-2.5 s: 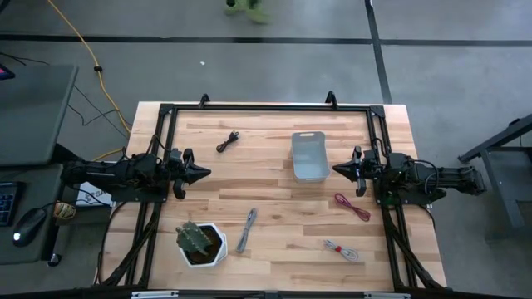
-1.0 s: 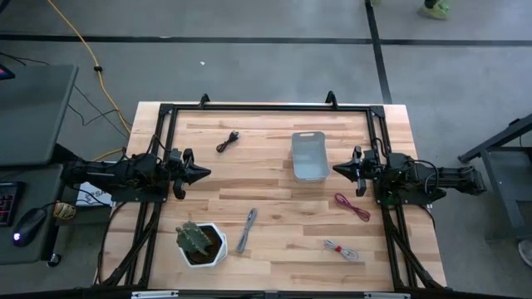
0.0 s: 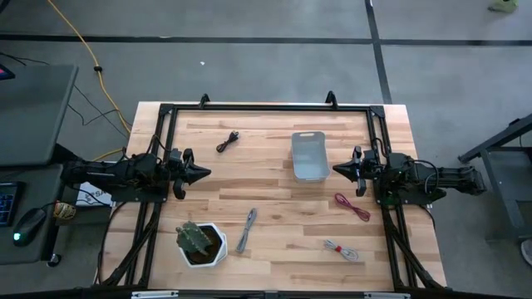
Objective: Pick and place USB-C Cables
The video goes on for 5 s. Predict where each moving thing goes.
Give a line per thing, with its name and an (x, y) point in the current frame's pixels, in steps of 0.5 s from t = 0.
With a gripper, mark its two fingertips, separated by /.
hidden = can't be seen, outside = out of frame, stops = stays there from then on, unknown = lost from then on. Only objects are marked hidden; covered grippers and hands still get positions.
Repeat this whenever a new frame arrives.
robot's right gripper: (333, 168)/(333, 168) (332, 168)/(332, 168) (332, 168)/(332, 168) (334, 161)/(334, 161) (351, 145)/(351, 145) (347, 121)/(347, 121) (335, 117)/(338, 114) (329, 134)/(335, 121) (334, 169)/(338, 160) (347, 196)/(354, 190) (345, 204)/(354, 195)

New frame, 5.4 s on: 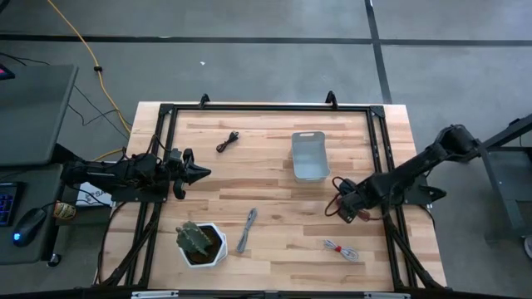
dark red coiled cable: (352, 207) (352, 207) (352, 207) (352, 207) (352, 207) (352, 208) (352, 208) (352, 208) (336, 199) (334, 194) (313, 164)
robot's right gripper: (346, 209)/(355, 200) (347, 209)/(355, 199) (347, 209)/(355, 200) (347, 209)/(355, 200) (348, 208)/(351, 204) (349, 206)/(349, 206) (350, 207)/(350, 207) (349, 207)/(349, 207) (332, 198)/(332, 198) (331, 194)/(331, 194) (300, 158)/(300, 158)

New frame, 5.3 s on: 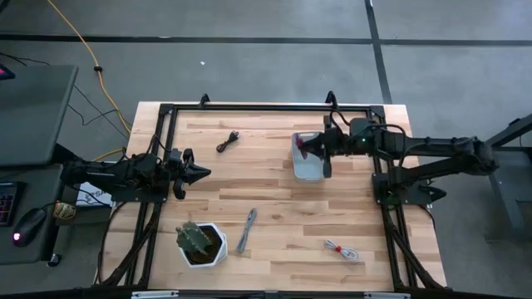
dark red coiled cable: (301, 146) (302, 144) (303, 142) (306, 143) (309, 158) (312, 162) stops
robot's right gripper: (298, 148)/(298, 148) (299, 146)/(299, 146) (301, 143)/(301, 143) (306, 142)/(306, 142) (306, 156)/(306, 156) (307, 161)/(307, 161) (307, 162)/(308, 160) (306, 163)/(309, 159) (305, 163)/(311, 156) (306, 165)/(312, 158) (308, 155)/(314, 147)

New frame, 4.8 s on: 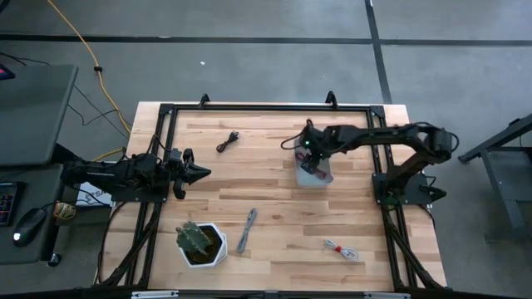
robot's left gripper: (210, 172)/(210, 172) (210, 172)/(210, 172) (210, 172)/(210, 172) (210, 172)/(210, 172) (210, 169)/(210, 169) (210, 168)/(210, 168) (210, 159)/(210, 166) (209, 154)/(210, 164) (208, 132)/(216, 140) (224, 131)/(232, 138) (221, 141)/(228, 148)
robot's right gripper: (307, 159)/(313, 151) (317, 153)/(321, 143) (314, 148)/(317, 136) (311, 151)/(314, 140) stops

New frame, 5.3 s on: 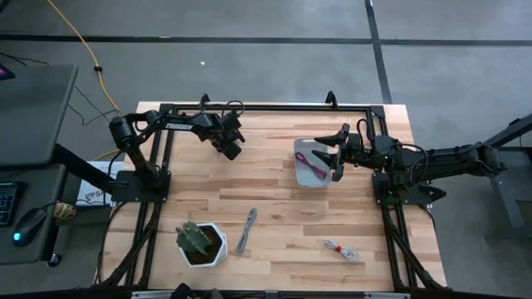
black coiled cable: (228, 142) (228, 142) (228, 142) (228, 142) (239, 133) (259, 140) (270, 149) (260, 158) (261, 160) stops
robot's left gripper: (221, 143)/(229, 150) (222, 143)/(229, 150) (223, 144)/(228, 149) (225, 147)/(226, 147) (236, 135)/(236, 135) (271, 133)/(271, 133) (271, 158)/(271, 158) (263, 164)/(263, 164) (263, 168)/(263, 168) stops
robot's right gripper: (312, 150)/(314, 139) (312, 150)/(314, 139) (312, 150)/(314, 139) (310, 151)/(312, 141) (310, 151)/(312, 141) (310, 151)/(312, 140) (309, 152)/(312, 141) (305, 162)/(305, 151) (278, 167)/(278, 156) (262, 170)/(261, 159) (255, 172)/(254, 160)

